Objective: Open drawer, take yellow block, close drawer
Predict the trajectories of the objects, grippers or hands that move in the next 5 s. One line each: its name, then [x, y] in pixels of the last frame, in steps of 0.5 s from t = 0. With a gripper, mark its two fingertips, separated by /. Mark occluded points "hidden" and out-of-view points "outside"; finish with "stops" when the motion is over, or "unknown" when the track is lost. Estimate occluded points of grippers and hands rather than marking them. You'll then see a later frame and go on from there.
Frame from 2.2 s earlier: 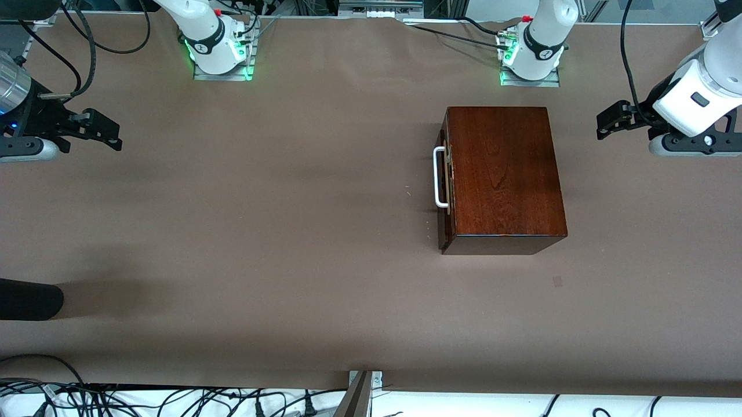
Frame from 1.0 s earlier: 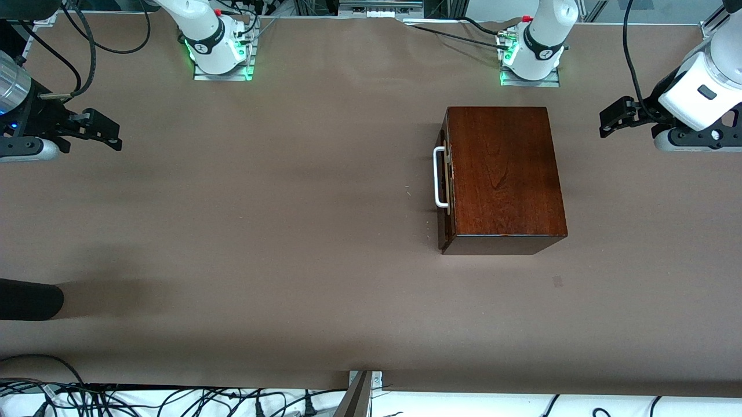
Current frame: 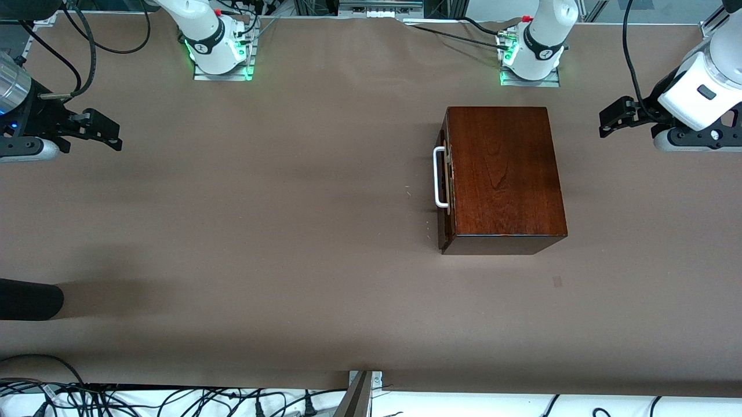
robot's left gripper: [603, 132]/[651, 133] [600, 132]/[649, 133] [597, 131]/[646, 132] [594, 130]/[642, 132] [537, 130]/[584, 128] [447, 150]/[489, 145] [396, 160]/[432, 154] [397, 171]/[431, 167] [403, 176]/[436, 172] stops

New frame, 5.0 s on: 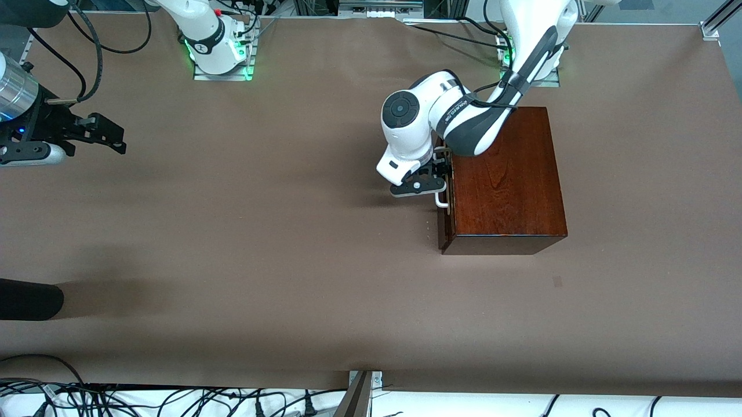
wooden drawer with white handle: [493, 178] [488, 178] [482, 178] [470, 178] [464, 178] [461, 178] [457, 178] [454, 178] [451, 177] stops
yellow block: hidden hidden hidden [446, 164] [445, 164] [442, 164] [439, 164] [436, 164] [433, 164] stops
robot's left gripper: [405, 181]/[437, 177] [402, 183]/[434, 178] [395, 182]/[427, 178] [382, 182]/[414, 178] [373, 183]/[404, 178] [366, 183]/[397, 177] [365, 183]/[396, 177] [365, 183]/[396, 177] [367, 185]/[398, 178] [363, 184]/[394, 177] [359, 182]/[390, 176]

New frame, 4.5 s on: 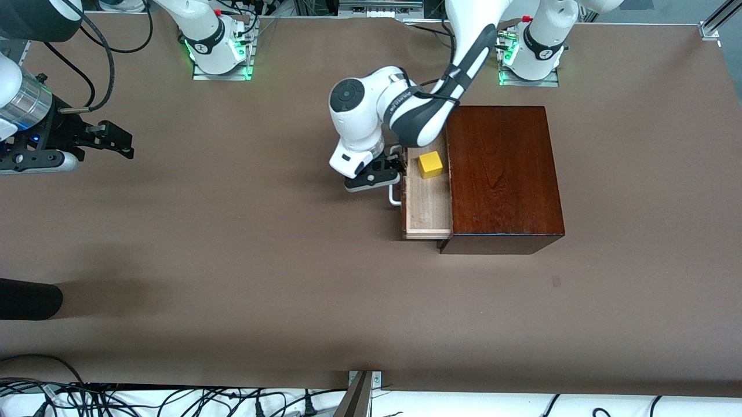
wooden drawer with white handle: [448, 177] [447, 177] [446, 177] [444, 177] [442, 177] [440, 177] [437, 177] [435, 177] stops
yellow block: [430, 164] [429, 164] [428, 164] [426, 164] [424, 164] [422, 164] [419, 164] stops
robot's left gripper: [361, 183]/[392, 177] [359, 182]/[390, 176] [359, 182]/[390, 176] [360, 184]/[391, 177] [357, 183]/[388, 176] [354, 182]/[385, 175] [354, 182]/[385, 175] [354, 182]/[385, 175] [354, 182]/[385, 174] [328, 160]/[361, 151] [343, 158]/[377, 148]

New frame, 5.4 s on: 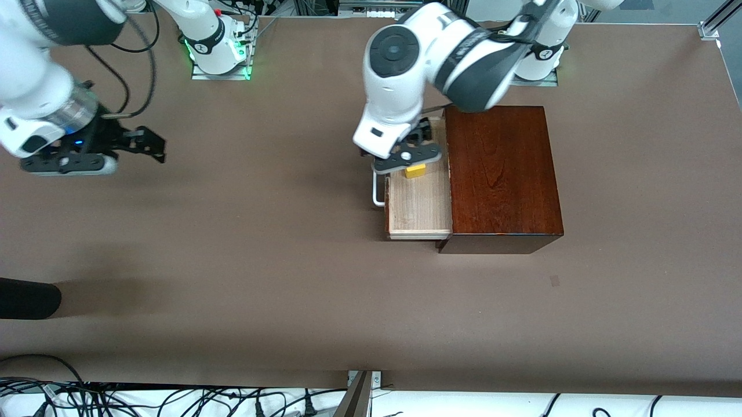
robot's left gripper: [378, 155]/[416, 146] [457, 158]/[500, 153] [552, 141]/[598, 140] [611, 130]/[657, 132] [612, 129]/[659, 130] [614, 133]/[661, 135] stops
robot's right gripper: [120, 159]/[163, 159] [194, 138]/[237, 139] [262, 134]/[303, 137] [316, 135]/[355, 141] [363, 125]/[398, 139] [405, 110]/[423, 137] [419, 120]/[428, 150] [413, 135]/[421, 165] [411, 136]/[421, 165] [404, 146]/[413, 175] [407, 145]/[416, 174]

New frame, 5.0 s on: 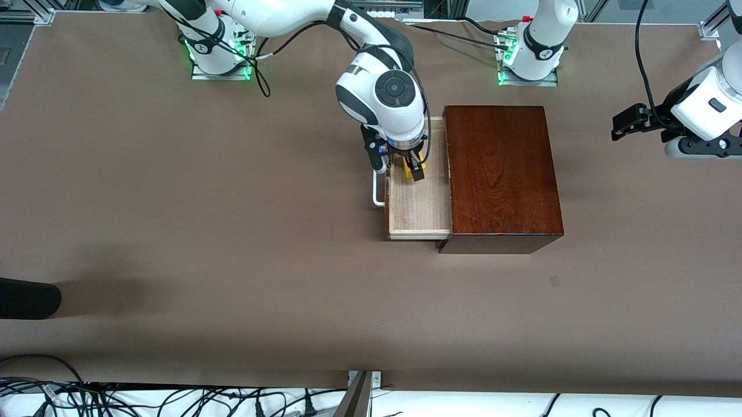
yellow block: [414, 164] [414, 164] [404, 145] [364, 125] [269, 116] [181, 135] [158, 165] [175, 195] [189, 206] [204, 207] [204, 205]
robot's left gripper: [615, 136]/[661, 136] [615, 136]/[661, 137] [615, 136]/[661, 137] [615, 136]/[661, 137] [615, 136]/[661, 137] [614, 136]/[660, 137] [615, 137]/[661, 138] [609, 135]/[655, 137] [578, 128]/[626, 132] [515, 120]/[561, 116] [443, 122]/[482, 109]
robot's right gripper: [407, 146]/[416, 175] [410, 155]/[416, 173] [405, 149]/[411, 167] [363, 106]/[378, 123] [255, 108]/[280, 117] [170, 132]/[196, 133] [148, 163]/[172, 163] [168, 201]/[190, 202] [169, 208]/[188, 209] [196, 207]/[213, 208] [196, 205]/[213, 206]

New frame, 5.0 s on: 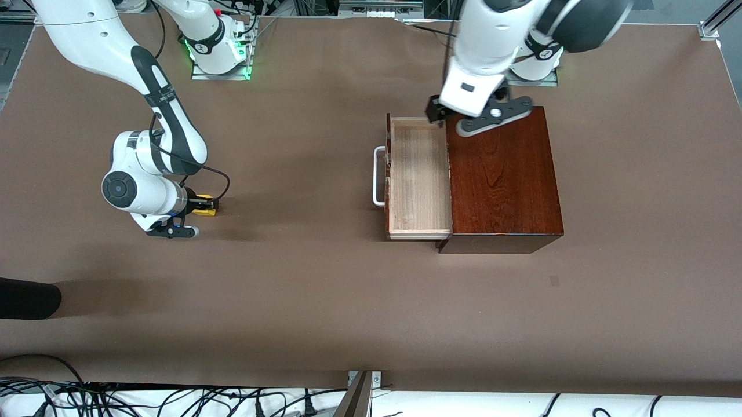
wooden drawer with white handle: [431, 177] [431, 177] [431, 177] [431, 177] [431, 177] [432, 178] [436, 179] [452, 179] [471, 178] [479, 178] [487, 177]
robot's left gripper: [438, 123]/[477, 109] [384, 125]/[416, 106] [353, 142]/[379, 119] [346, 158]/[367, 134] [355, 160]/[362, 151] [364, 163]/[365, 162] [369, 169]/[370, 168] [388, 172]/[388, 172] [423, 178]/[423, 178] [436, 178]/[436, 178] [419, 164]/[421, 163]
robot's right gripper: [196, 205]/[213, 206] [184, 202]/[212, 204] [140, 178]/[176, 180] [100, 134]/[142, 136] [83, 122]/[126, 124] [76, 117]/[120, 120] [75, 114]/[119, 117] [81, 115]/[125, 118] [68, 110]/[111, 114] [61, 111]/[105, 115] [59, 109]/[104, 114]

